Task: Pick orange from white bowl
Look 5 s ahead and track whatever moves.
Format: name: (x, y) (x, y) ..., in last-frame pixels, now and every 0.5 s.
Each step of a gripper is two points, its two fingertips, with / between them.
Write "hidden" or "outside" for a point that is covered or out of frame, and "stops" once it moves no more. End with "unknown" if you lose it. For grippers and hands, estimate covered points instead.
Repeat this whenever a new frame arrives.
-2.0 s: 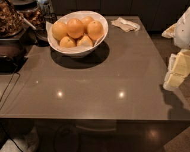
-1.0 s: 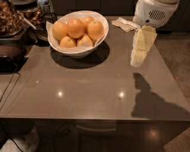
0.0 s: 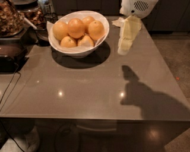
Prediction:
white robot gripper with yellow fingers: (122, 54)/(121, 12) (113, 47)/(113, 8) (105, 40)/(105, 3) (96, 35)/(97, 0) (87, 31)/(88, 1) (82, 30)/(83, 1) (80, 31)/(80, 1) (79, 31)/(77, 5) (78, 29)/(76, 7) (77, 32)/(75, 11) (76, 34)/(75, 14)

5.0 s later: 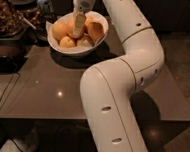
orange: (75, 28) (75, 28) (75, 28) (75, 28) (75, 28) (73, 24) (72, 20) (72, 21) (72, 18) (72, 19) (72, 28)
white robot gripper with yellow fingers: (76, 34)/(75, 14) (76, 36)/(75, 16) (77, 38)/(76, 18) (77, 40)/(77, 19) (76, 38)/(76, 20) (75, 35)/(74, 16) (73, 31)/(72, 12) (73, 32)/(72, 14) (72, 30)/(72, 10) (72, 32)/(72, 10) (70, 43)/(72, 19)

